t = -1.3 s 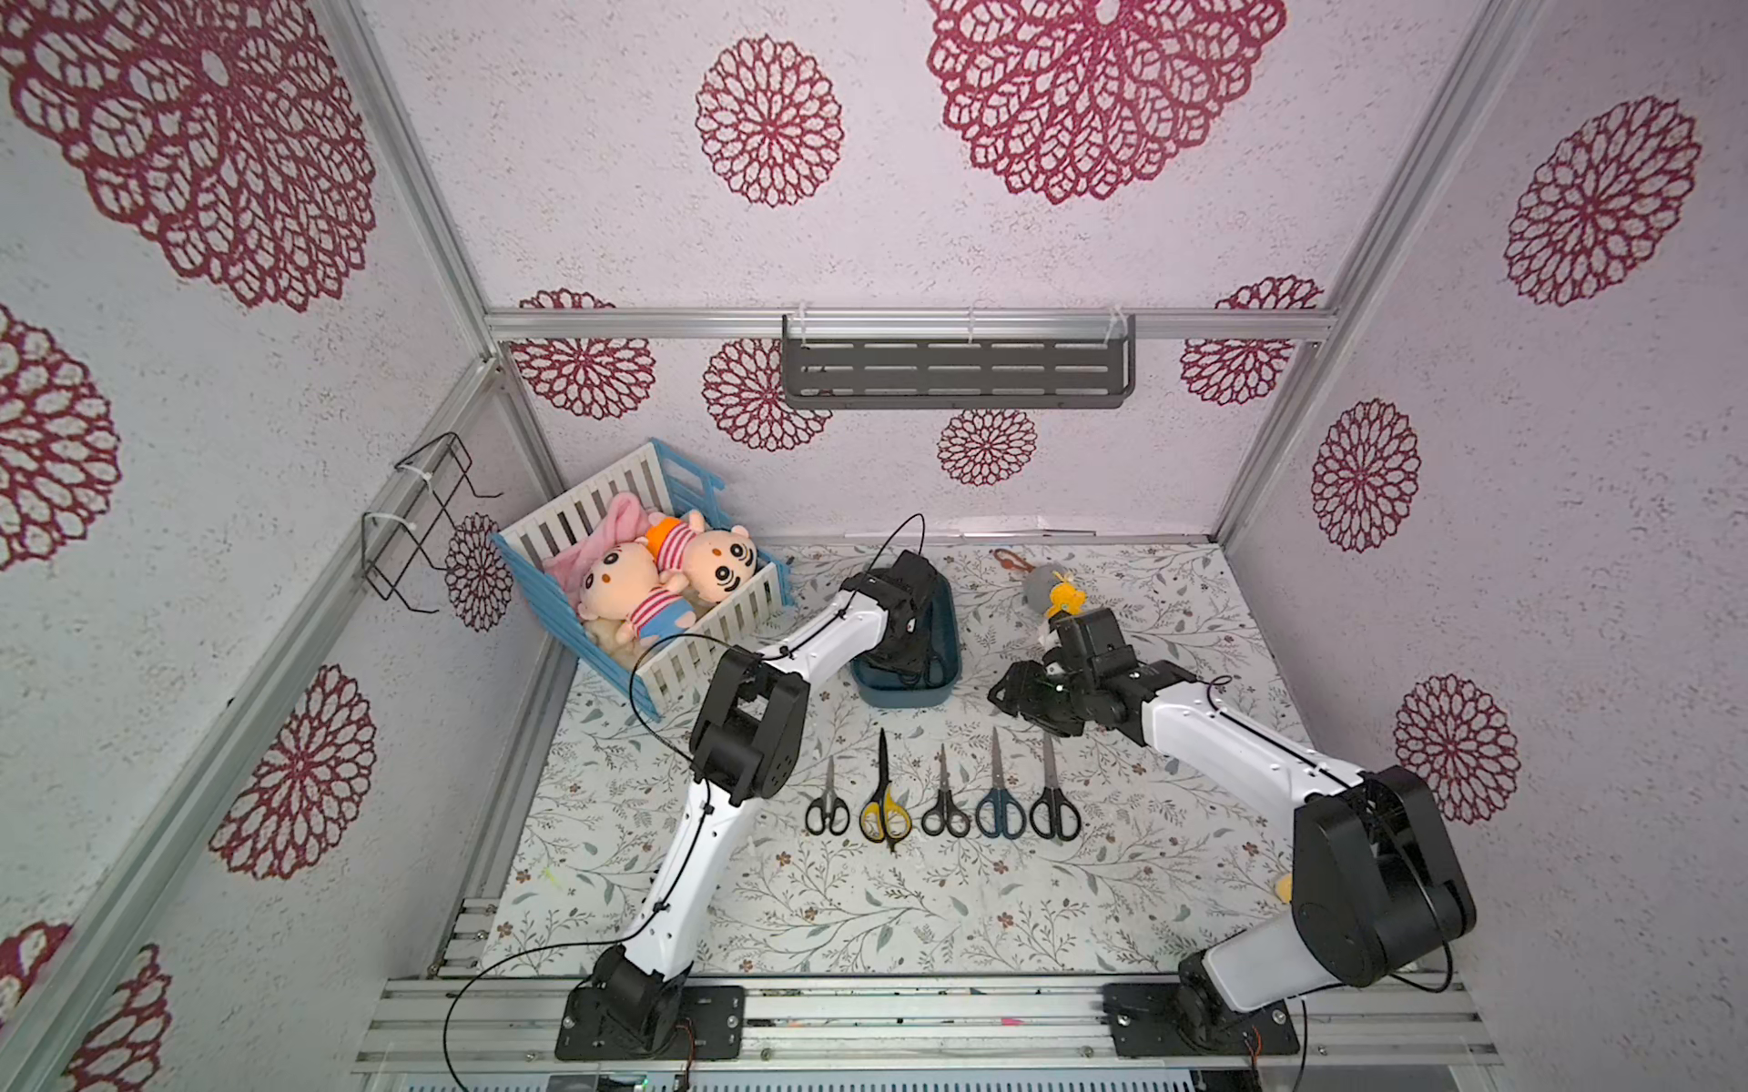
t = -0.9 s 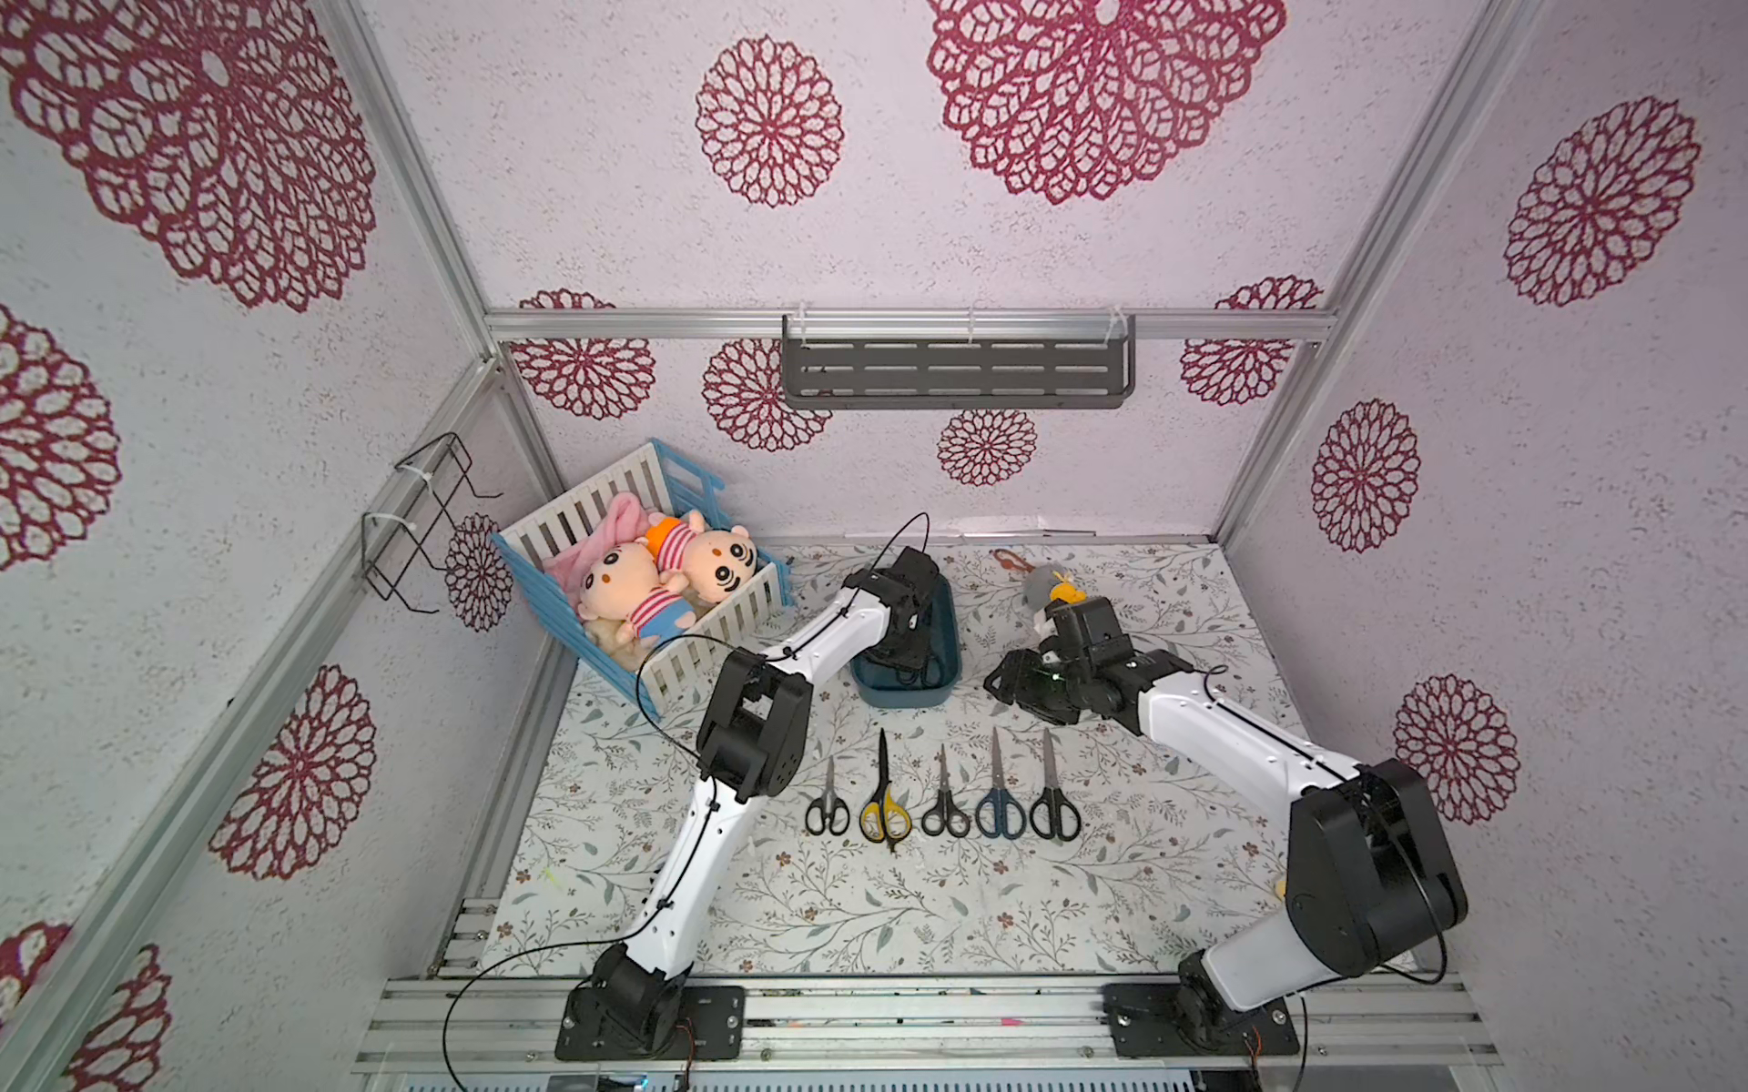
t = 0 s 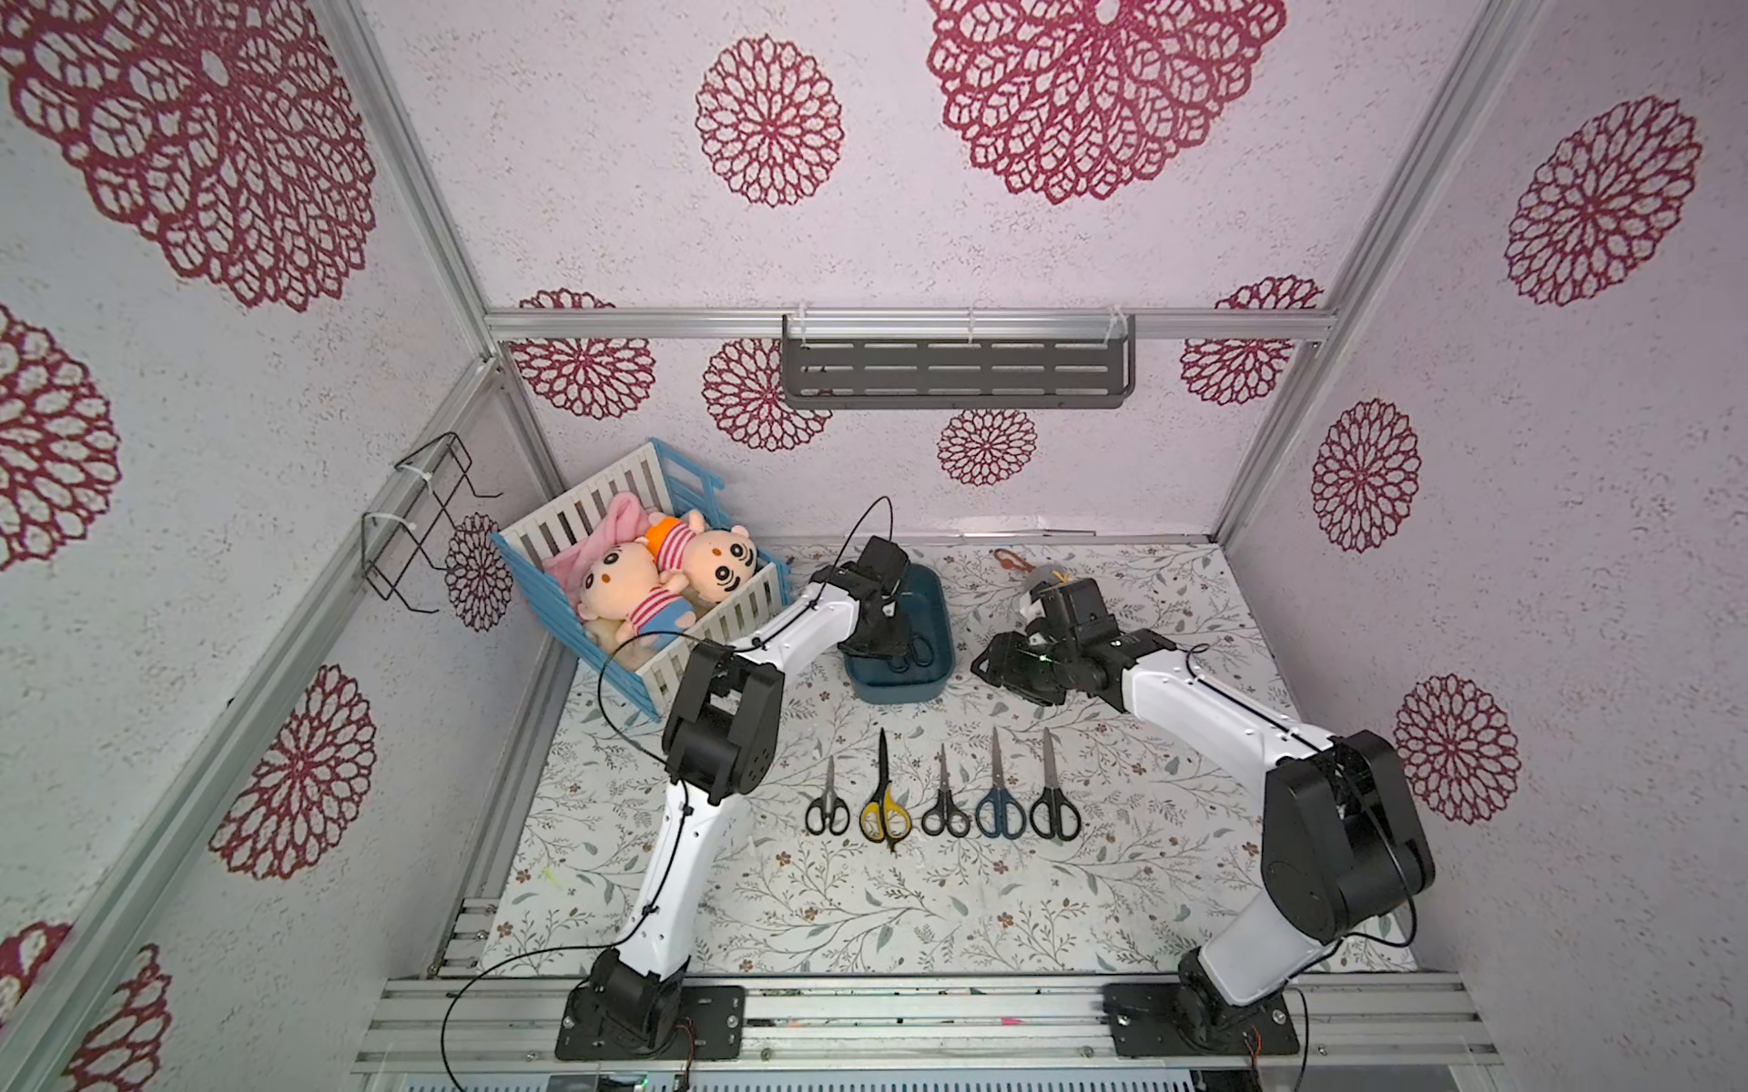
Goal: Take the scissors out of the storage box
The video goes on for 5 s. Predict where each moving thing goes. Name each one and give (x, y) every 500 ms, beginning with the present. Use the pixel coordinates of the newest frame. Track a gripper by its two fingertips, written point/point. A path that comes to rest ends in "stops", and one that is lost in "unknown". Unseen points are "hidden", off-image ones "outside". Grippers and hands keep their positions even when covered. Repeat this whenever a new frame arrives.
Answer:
large black scissors: (904, 636) (906, 585) (917, 574) (955, 604) (1058, 701) (1113, 769) (1113, 783) stops
robot's left gripper: (889, 650)/(889, 650) (897, 596)/(897, 596) (909, 592)/(909, 592) (900, 590)/(930, 592) (836, 587)/(899, 590) (814, 585)/(877, 588) stops
robot's right gripper: (972, 667)/(1002, 680) (940, 586)/(967, 596) (909, 598)/(934, 605) (922, 621)/(928, 622) (1059, 728)/(1066, 732) (1096, 808)/(1105, 812) (1093, 809)/(1118, 821) (1107, 791)/(1142, 805) (1100, 782)/(1125, 793) (1098, 802)/(1118, 810) (1102, 808)/(1117, 813)

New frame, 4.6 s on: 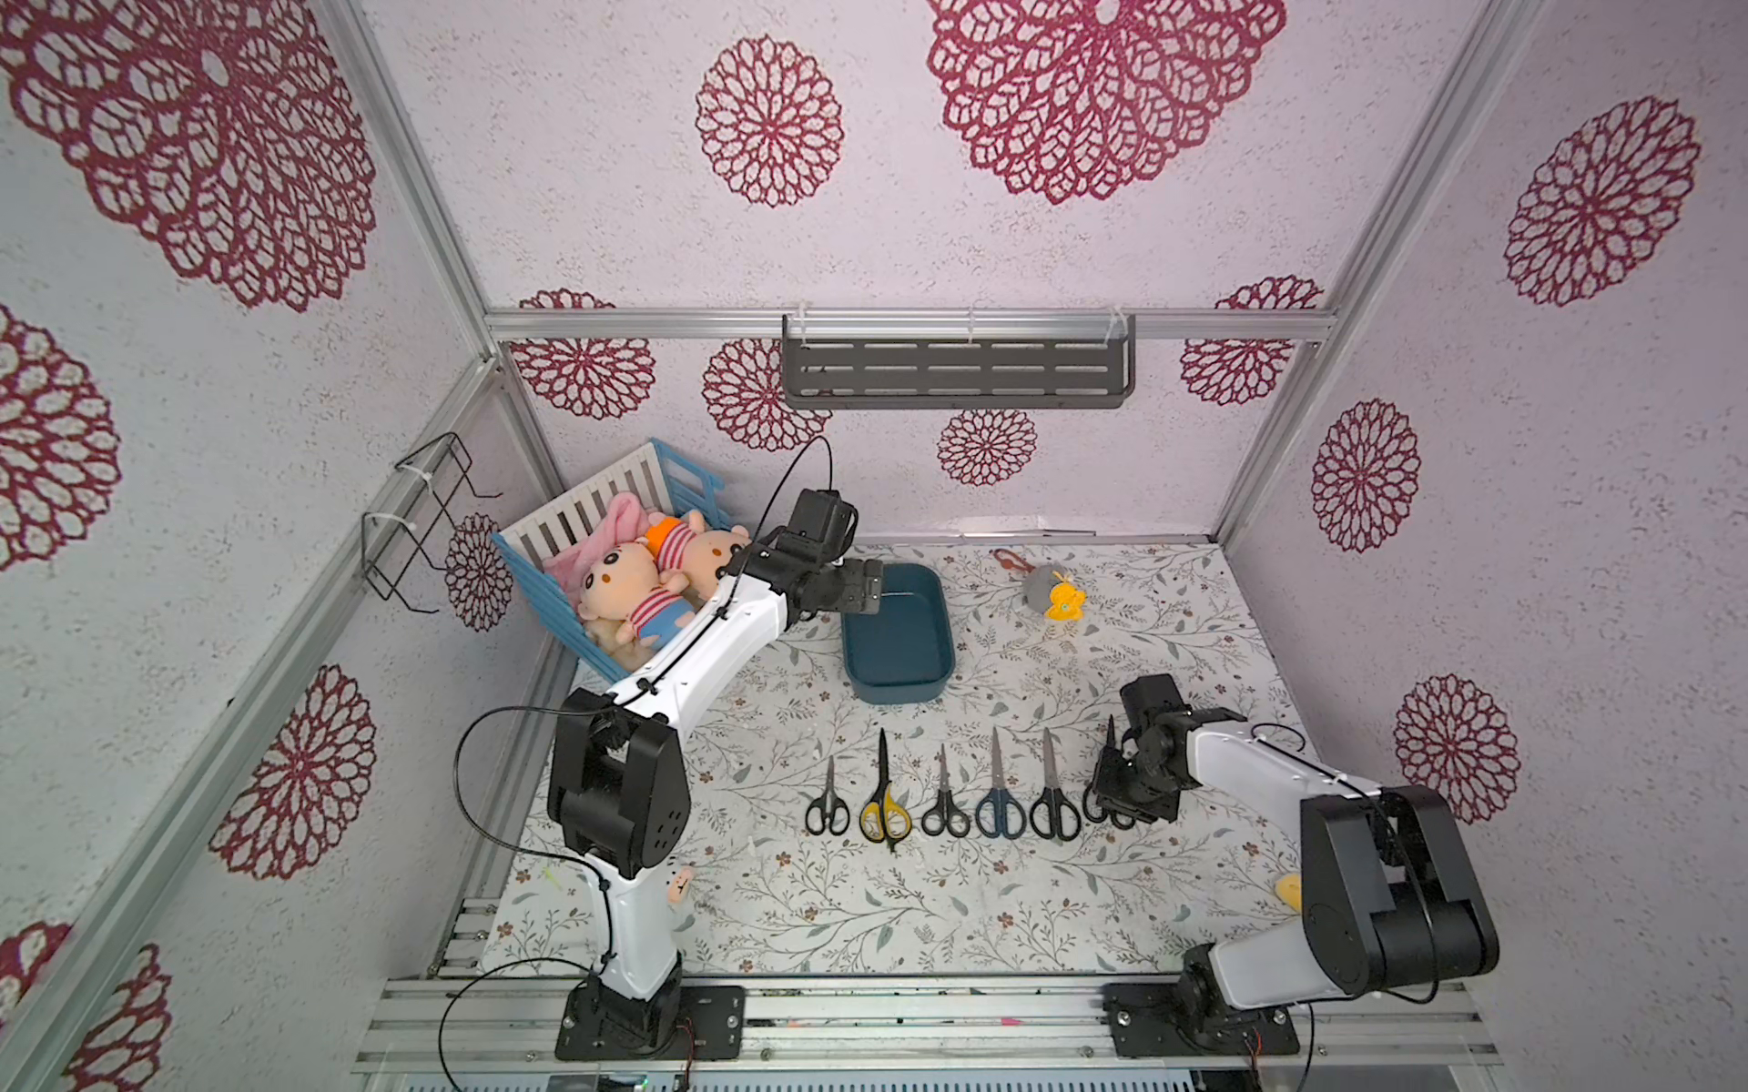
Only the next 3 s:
robot's left gripper: (808, 586)/(872, 587) (808, 585)/(872, 586) (803, 580)/(866, 580) (788, 577)/(852, 574) (643, 617)/(710, 598) (584, 716)/(650, 691) (616, 691)/(680, 677)
robot's right gripper: (1098, 803)/(1116, 810) (1103, 810)/(1118, 814) (1092, 811)/(1119, 814) (1067, 740)/(1129, 748) (1083, 649)/(1150, 656) (1113, 683)/(1181, 693) (1120, 672)/(1191, 681)

